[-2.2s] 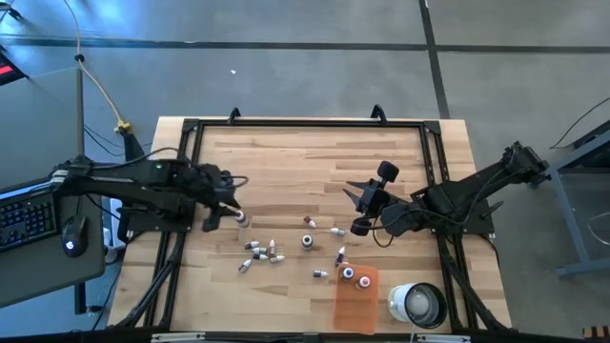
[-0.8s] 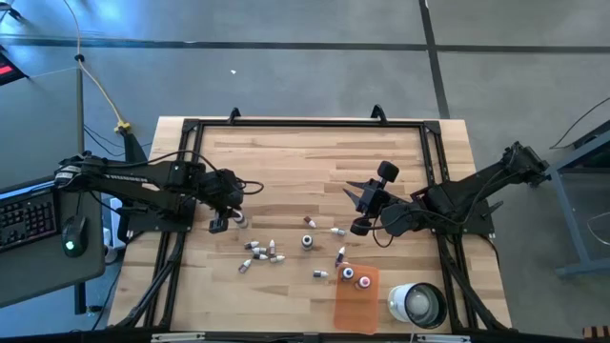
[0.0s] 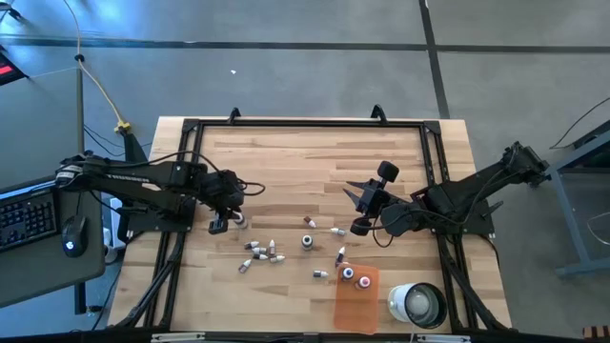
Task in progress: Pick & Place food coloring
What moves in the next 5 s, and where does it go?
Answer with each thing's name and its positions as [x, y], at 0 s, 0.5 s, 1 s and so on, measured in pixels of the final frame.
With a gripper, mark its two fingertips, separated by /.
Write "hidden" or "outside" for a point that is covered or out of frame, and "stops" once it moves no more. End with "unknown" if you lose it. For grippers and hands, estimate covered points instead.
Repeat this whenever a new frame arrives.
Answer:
large purple food coloring bottle: [241, 220] [241, 221] [239, 222] [252, 225] [264, 227] hidden hidden hidden [333, 250] stops
small teal food coloring bottle: [320, 273] [320, 273] [320, 273] [320, 273] [320, 273] hidden hidden hidden [235, 272] stops
robot's left gripper: [240, 212]/[239, 219] [240, 214]/[240, 220] [241, 215]/[240, 217] [241, 215]/[240, 217] [260, 216]/[259, 217] [290, 249]/[290, 250] [332, 285]/[332, 285] [340, 286]/[340, 286] [313, 250]/[313, 251] [307, 235]/[303, 246] [309, 231]/[305, 242]

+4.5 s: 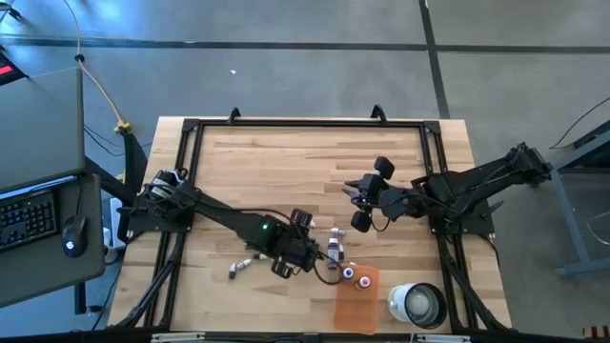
robot's left gripper: [307, 235]/[303, 246] [309, 231]/[305, 242] [312, 236]/[308, 247] [309, 236]/[305, 246] [307, 239]/[306, 243] [305, 245]/[305, 247] [321, 268]/[320, 269] [341, 279]/[341, 280] [350, 284]/[350, 284] [355, 303]/[355, 303] [348, 295]/[348, 295]
robot's right gripper: [343, 190]/[345, 184] [343, 188]/[346, 183] [343, 188]/[345, 183] [343, 188]/[345, 183] [343, 188]/[345, 183] [343, 189]/[345, 184] [356, 194]/[358, 189] [383, 197]/[385, 193] [389, 188]/[391, 184] stops

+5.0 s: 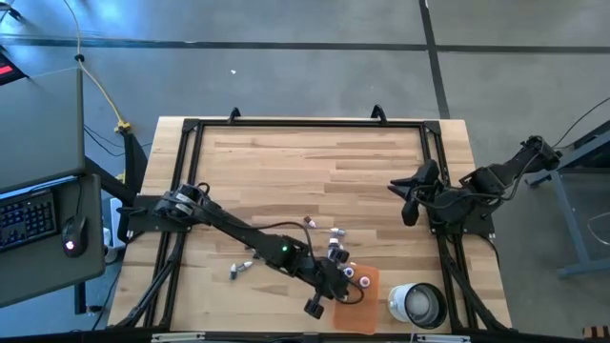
robot's left gripper: [348, 295]/[348, 295] [343, 274]/[342, 276] [291, 236]/[290, 239] [257, 238]/[256, 240] [259, 237]/[259, 240] [259, 236]/[258, 239] [260, 228]/[260, 231] [265, 227]/[265, 229] stops
robot's right gripper: [388, 188]/[390, 183] [386, 190]/[388, 186] [381, 194]/[382, 190] [375, 190]/[377, 186] [351, 191]/[354, 186] [320, 213]/[319, 203] [330, 230]/[326, 222] [337, 237]/[331, 231] [337, 240]/[330, 235] stops

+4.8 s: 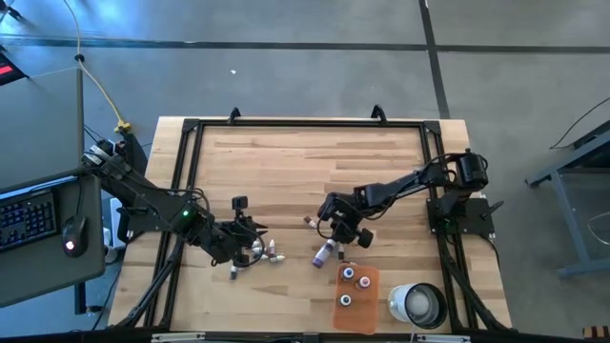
large purple food coloring bottle: [324, 252] [323, 241] [322, 229] [333, 210] [343, 191] hidden hidden [346, 191] [343, 195] [340, 200] [338, 201]
robot's right gripper: [333, 239]/[332, 238] [332, 236]/[331, 234] [337, 219]/[336, 218] [348, 206]/[347, 204] [360, 167]/[358, 167] [358, 171]/[356, 171] [352, 179]/[350, 179] [350, 179]/[348, 179] [350, 184]/[346, 185] [345, 184]/[341, 184] [361, 159]/[360, 157]

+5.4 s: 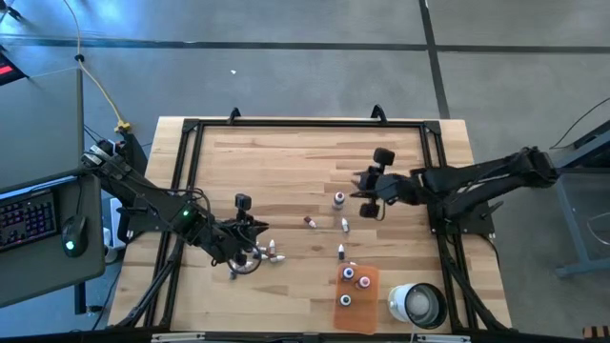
robot's left gripper: [269, 225]/[268, 227] [269, 224]/[268, 227] [269, 223]/[269, 225] [268, 219]/[268, 222] [265, 218]/[264, 221] [263, 219]/[263, 221] [263, 222]/[262, 224] [263, 222]/[262, 224] [264, 222]/[264, 225] [268, 232]/[268, 235] [267, 241]/[266, 244]
robot's right gripper: [351, 181]/[352, 176] [340, 203]/[341, 195] [339, 187]/[340, 179] [340, 197]/[339, 189] [340, 199]/[340, 191] [339, 200]/[339, 193] [341, 198]/[341, 196] [342, 196]/[343, 194] [360, 225]/[360, 223] [379, 271]/[379, 269] [367, 297]/[367, 294]

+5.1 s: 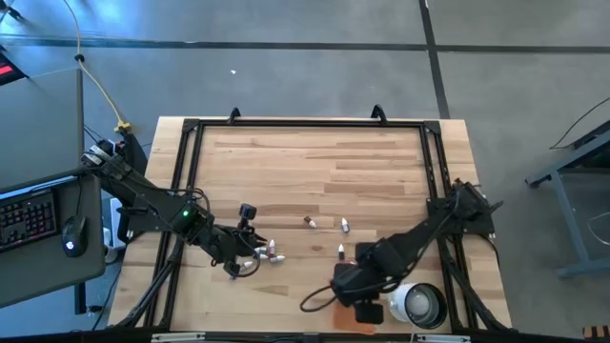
robot's left gripper: [267, 241]/[266, 244] [266, 243]/[266, 245] [266, 243]/[266, 245] [266, 243]/[266, 245] [268, 243]/[267, 245] [265, 236]/[264, 239] [256, 226]/[256, 229] stops
robot's right gripper: [364, 294]/[364, 291] [360, 290]/[360, 287] [361, 287]/[361, 281] [365, 290]/[364, 279] [369, 273]/[370, 263] [345, 222]/[348, 213] [347, 228]/[352, 223] [342, 227]/[347, 223] [345, 227]/[347, 225] [328, 237]/[330, 234] [354, 306]/[354, 302]

